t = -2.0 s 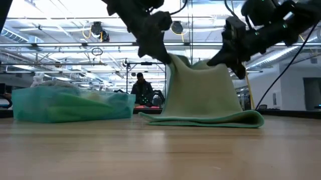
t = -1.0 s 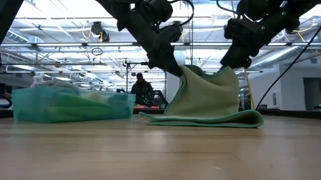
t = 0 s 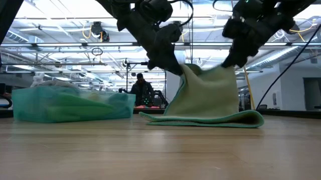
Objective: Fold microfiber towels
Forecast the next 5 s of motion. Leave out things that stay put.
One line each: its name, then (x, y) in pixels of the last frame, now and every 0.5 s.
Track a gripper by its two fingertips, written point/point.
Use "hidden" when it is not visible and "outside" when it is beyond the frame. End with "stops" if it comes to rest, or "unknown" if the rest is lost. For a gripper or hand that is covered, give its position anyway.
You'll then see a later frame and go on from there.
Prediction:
green microfiber towel: (206, 100) (219, 88) (203, 83) (199, 85) (201, 89) (202, 93) (202, 95) (202, 98) (203, 99) (204, 100) (202, 104)
robot's left gripper: (181, 74)/(181, 74) (197, 13)/(197, 13) (179, 54)/(179, 54) outside (181, 62)/(181, 62) (178, 65)/(178, 64) (171, 75)/(171, 75) (170, 85)/(171, 85) (177, 73)/(177, 73) (172, 87)/(172, 87) (169, 95)/(169, 95)
robot's right gripper: (222, 69)/(222, 70) (234, 8)/(234, 8) (222, 57)/(222, 57) outside (221, 62)/(221, 62) (219, 59)/(219, 59) (224, 74)/(224, 74) (224, 79)/(224, 79) (225, 66)/(225, 66) (231, 78)/(231, 78) (230, 91)/(230, 92)

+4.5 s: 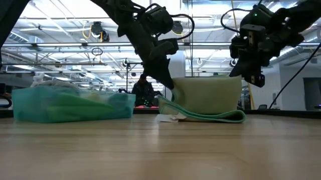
green microfiber towel: (204, 100) (202, 104) (202, 105) (201, 111) (201, 112) (203, 114) (205, 114) (205, 114) (205, 114) (207, 114) (215, 114)
robot's left gripper: (172, 87)/(172, 87) (169, 95)/(169, 95) (171, 94)/(172, 94) (167, 73)/(170, 68) (186, 94)/(187, 93) (192, 113)/(192, 113) (206, 57)/(206, 55) (176, 79)/(180, 74) (170, 102)/(171, 98) (171, 113)/(170, 110) (170, 114)/(170, 113)
robot's right gripper: (231, 78)/(231, 78) (230, 91)/(230, 92) (231, 92)/(231, 97) (233, 73)/(234, 87) (217, 72)/(218, 77) (248, 74)/(248, 74) (249, 68)/(250, 72) (230, 87)/(235, 95) (225, 89)/(231, 98) (225, 94)/(234, 104) (219, 107)/(230, 118)

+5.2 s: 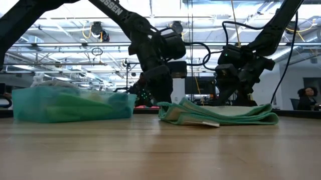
green microfiber towel: (218, 114) (218, 112) (218, 111) (219, 111) (218, 110) (217, 104) (217, 103) (218, 103) (219, 106) (219, 107) (219, 108)
robot's left gripper: (171, 115)/(171, 115) (172, 111)/(172, 111) (180, 98)/(180, 98) (181, 98)/(181, 97) (180, 98)/(180, 98) (178, 92)/(178, 92) (189, 83)/(189, 83) (192, 82)/(193, 81) (201, 63)/(206, 52) (209, 62)/(212, 60) (211, 73)/(212, 72)
robot's right gripper: (219, 108)/(228, 119) (219, 108)/(219, 109) (226, 96)/(232, 106) (217, 96)/(222, 109) (219, 101)/(219, 106) (225, 90)/(225, 91) (240, 88)/(240, 88) (249, 98)/(248, 99) (254, 96)/(252, 103) (253, 70)/(250, 81) (258, 54)/(257, 61)

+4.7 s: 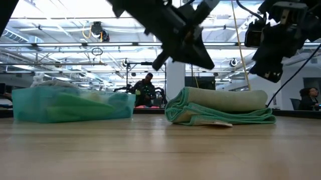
green microfiber towel: (219, 107) (220, 109) (220, 110) (220, 111) (220, 111) (220, 111) (223, 111) (213, 98) (206, 82) (199, 66) (192, 50)
robot's left gripper: (212, 65)/(212, 65) (217, 62)/(217, 62) (219, 103)/(220, 103) (217, 73)/(219, 70) (189, 97)/(199, 89) (185, 117)/(196, 106) (192, 119)/(193, 118) (196, 85)/(197, 84) (196, 69)/(196, 68) (188, 46)/(188, 46) (180, 33)/(180, 33)
robot's right gripper: (253, 62)/(251, 73) (244, 52)/(243, 52) (241, 87)/(241, 87) (250, 121)/(250, 121) (243, 91)/(243, 91) (231, 69)/(231, 69) (228, 78)/(228, 79) (225, 70)/(227, 84) (208, 53)/(203, 68) (200, 49)/(191, 63) (191, 40)/(189, 42)

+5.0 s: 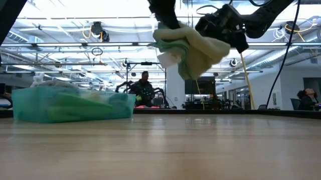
green microfiber towel: (192, 50) (182, 40) (178, 37) (175, 35) (174, 36) (138, 56) (120, 59) (106, 69) (96, 87) (106, 58) (102, 59)
robot's left gripper: (180, 33)/(180, 33) (149, 16)/(153, 8) (164, 12)/outside (168, 29)/(169, 16) (161, 27)/(161, 26) (131, 38)/(131, 37) (116, 43)/(116, 43) (92, 52)/(91, 52) (90, 79)/(90, 79) (96, 58)/(95, 57) (99, 40)/(99, 39)
robot's right gripper: (191, 40)/(189, 42) (184, 31)/(184, 32) (181, 31)/(181, 31) (180, 26)/(180, 27) (180, 27)/(179, 28) (182, 26)/(179, 36) (181, 26)/(180, 36) (182, 27)/(180, 37) (182, 29)/(180, 39) (182, 29)/(180, 39) (160, 31)/(160, 40)

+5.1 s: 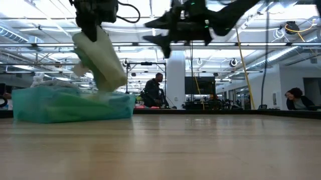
green microfiber towel: (100, 61) (101, 62) (101, 71) (102, 80) (102, 89) (101, 89) (103, 89) stops
robot's left gripper: (96, 43)/(96, 42) (94, 44)/(94, 43) (94, 47)/(93, 46) (95, 56)/(94, 56) (93, 85)/(93, 84) (87, 94)/(87, 94) (93, 93)/(92, 93) (99, 81)/(99, 80) (104, 74)/(107, 72) (95, 101)/(95, 101) (110, 70)/(111, 69)
robot's right gripper: (147, 28)/(147, 38) (117, 46)/(117, 60) (105, 62)/(107, 75) (109, 78)/(109, 79) (113, 87)/(114, 90) (122, 69)/(125, 76) (117, 87)/(117, 87) (116, 89)/(116, 89) (114, 86)/(114, 86) (124, 60)/(124, 60) (157, 24)/(157, 24)

